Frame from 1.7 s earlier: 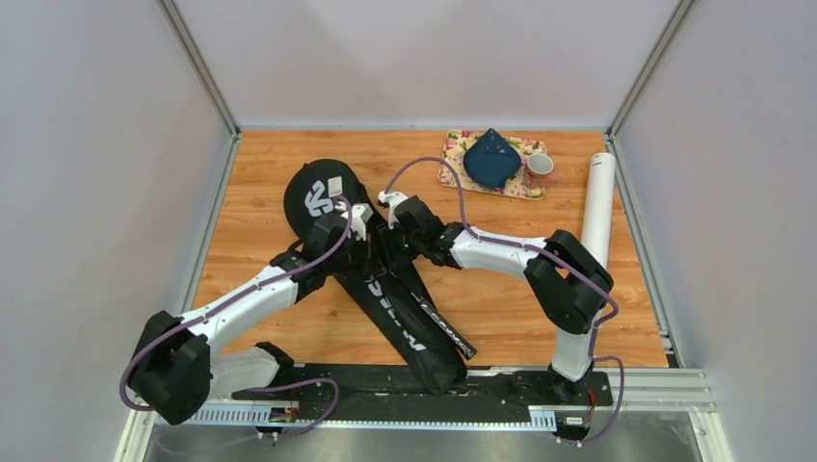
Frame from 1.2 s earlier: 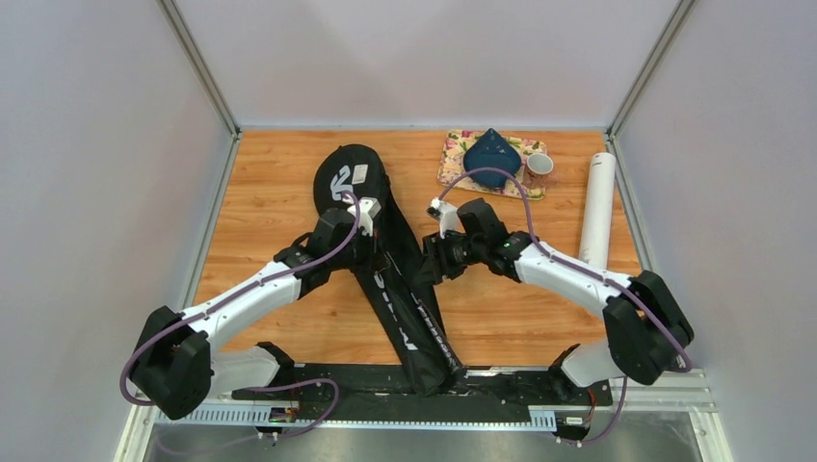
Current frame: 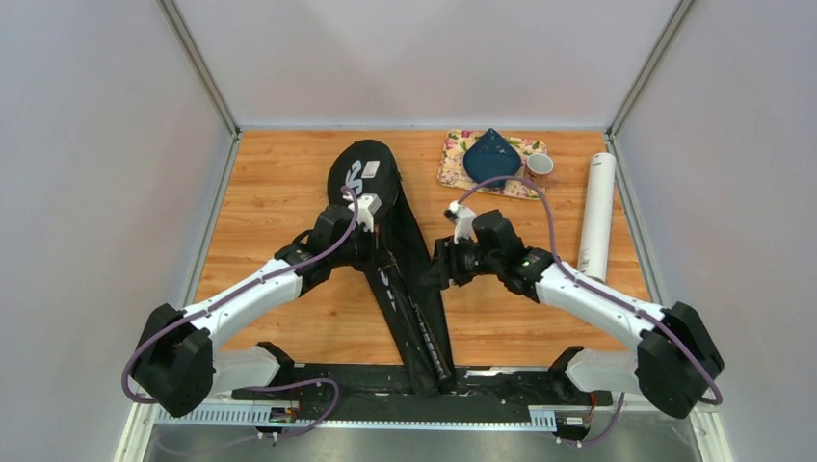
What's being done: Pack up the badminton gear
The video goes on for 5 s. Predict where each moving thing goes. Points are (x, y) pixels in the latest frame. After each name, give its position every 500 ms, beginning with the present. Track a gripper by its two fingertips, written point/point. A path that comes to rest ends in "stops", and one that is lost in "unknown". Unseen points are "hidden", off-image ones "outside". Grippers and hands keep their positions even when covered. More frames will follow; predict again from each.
black Crossway racket bag: (389, 255) (390, 257) (394, 259) (402, 260) (405, 267) (395, 268) (386, 269) (378, 265) (368, 265) stops
black badminton racket: (392, 258) (393, 259) (394, 260) (394, 257) (396, 264) (388, 265) (381, 265) (373, 262) (362, 265) stops
robot's left gripper: (395, 260)/(395, 260) (395, 260)/(395, 260) (395, 259)/(395, 259) (370, 278)/(370, 278) (376, 276)/(376, 276) (375, 278)/(375, 278) (368, 278)/(368, 278) (359, 280)/(359, 280) (355, 282)/(355, 282) (358, 282)/(359, 282) (365, 300)/(378, 297)
robot's right gripper: (419, 282)/(433, 276) (426, 257)/(441, 256) (421, 260)/(421, 260) (423, 241)/(423, 241) (406, 260)/(429, 246) (407, 333)/(423, 323) (412, 321)/(417, 318) (413, 314)/(418, 310) (401, 325)/(405, 320) (402, 318)/(407, 314) (397, 317)/(402, 313)

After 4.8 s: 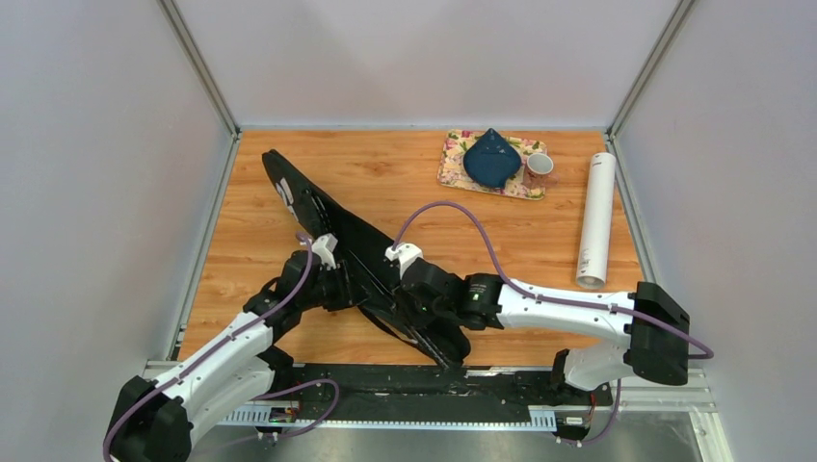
black Crossway racket bag: (368, 262) (364, 263) (355, 265) (351, 265) (347, 264) (348, 259) (347, 257) (339, 256) (334, 254) (329, 247) (325, 245)
black badminton racket: (361, 263) (360, 263) (351, 265) (347, 265) (345, 263) (352, 262) (352, 260) (344, 259) (340, 257) (334, 255) (330, 254)
robot's left gripper: (361, 296)/(370, 294) (376, 302)/(378, 302) (371, 306)/(371, 306) (367, 310)/(367, 310) (366, 310)/(366, 310) (369, 309)/(369, 309) (371, 305)/(371, 305) (371, 302)/(371, 302) (366, 296)/(366, 296) (364, 288)/(364, 288) (360, 284)/(360, 284)
robot's right gripper: (398, 317)/(403, 313) (395, 314)/(401, 310) (393, 311)/(397, 306) (395, 309)/(399, 304) (397, 306)/(401, 300) (407, 313)/(424, 292) (385, 343)/(394, 325) (379, 340)/(389, 318) (394, 347)/(398, 336) (405, 347)/(406, 344) (410, 337)/(410, 337)

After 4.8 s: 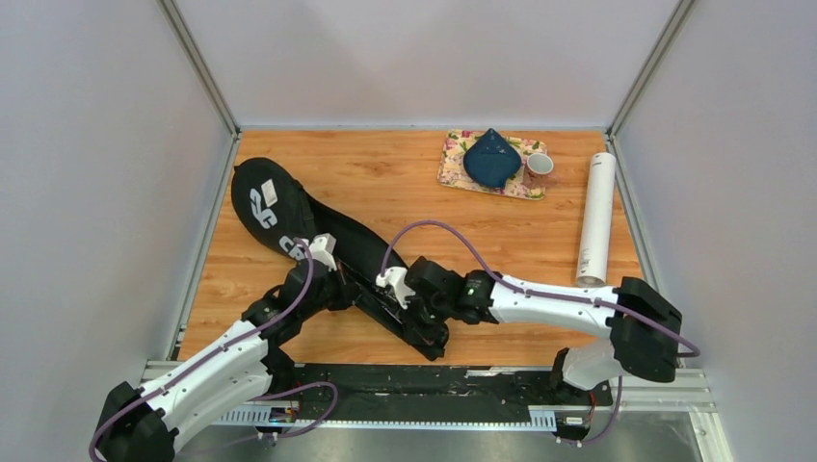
black Crossway racket bag: (325, 246) (324, 243) (322, 244) (319, 246) (319, 246) (314, 249) (321, 255) (325, 258) (331, 257) (369, 254) (396, 252)
black badminton racket: (331, 254) (329, 253) (326, 253) (323, 253) (322, 253) (318, 257) (325, 263) (329, 265) (334, 264) (366, 256) (388, 251)
robot's left gripper: (361, 286)/(361, 286) (363, 276)/(363, 276) (367, 284)/(367, 284) (360, 279)/(360, 279) (359, 279)/(359, 279) (358, 281)/(358, 281) (366, 287)/(366, 287) (368, 290)/(368, 290) (368, 291)/(368, 291) (355, 259)/(375, 252) (298, 181)/(315, 159)
robot's right gripper: (408, 343)/(408, 343) (415, 330)/(415, 329) (418, 336)/(419, 335) (398, 335)/(412, 318) (424, 318)/(434, 307) (418, 312)/(421, 309) (388, 256)/(414, 238) (352, 237)/(368, 222) (342, 239)/(343, 239) (374, 220)/(374, 220) (385, 226)/(385, 225)

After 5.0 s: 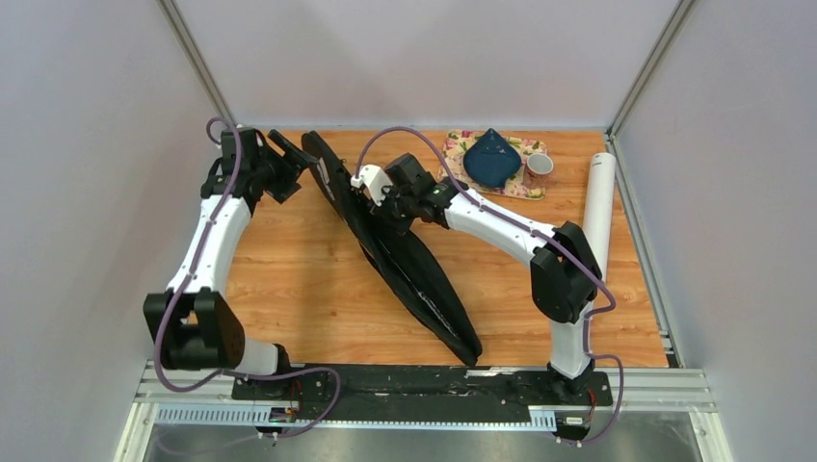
black badminton racket: (388, 251) (385, 259) (393, 254) (402, 249) (404, 245) stops
robot's left gripper: (300, 183)/(316, 160) (302, 163)/(312, 141) (303, 170)/(303, 170) (301, 172)/(301, 172) (301, 172)/(301, 172) (299, 174)/(299, 174) stops
robot's right gripper: (385, 226)/(385, 226) (379, 231)/(379, 231) (375, 232)/(380, 222) (327, 175)/(331, 174) (331, 192)/(331, 192) (331, 190)/(332, 190) (328, 182)/(329, 182) (338, 197)/(339, 197) (333, 192)/(333, 192) (331, 196)/(331, 196) (323, 194)/(324, 194)

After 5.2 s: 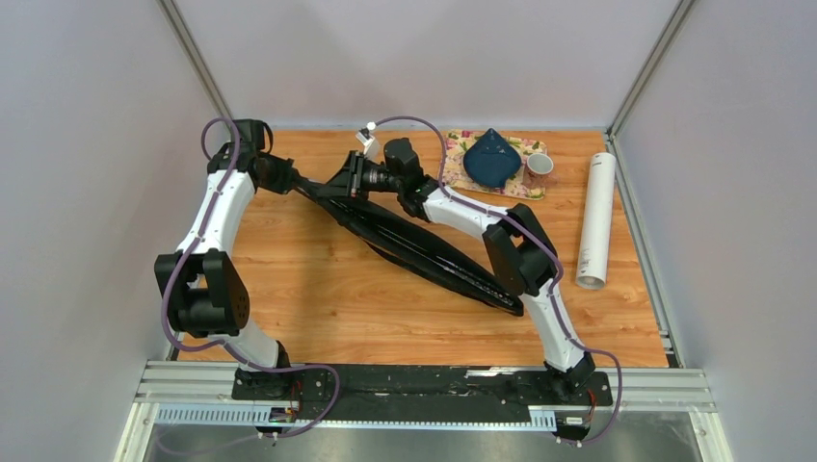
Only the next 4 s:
black Crossway racket bag: (410, 246) (410, 246) (410, 246) (400, 240) (381, 230) (365, 219) (367, 215) stops
robot's left gripper: (300, 179)/(300, 179) (300, 180)/(300, 180) (301, 180)/(301, 180) (295, 184)/(295, 184) (274, 175)/(274, 175) (258, 165)/(258, 165) (262, 163)/(262, 163) (271, 220)/(284, 195) (336, 179)/(355, 174)
robot's right gripper: (319, 191)/(322, 193) (318, 189)/(319, 191) (319, 190)/(319, 190) (343, 201)/(343, 201) (418, 237)/(418, 237) (493, 267)/(493, 268) (493, 256)/(493, 256) (500, 259)/(521, 266) (558, 215)/(592, 221)

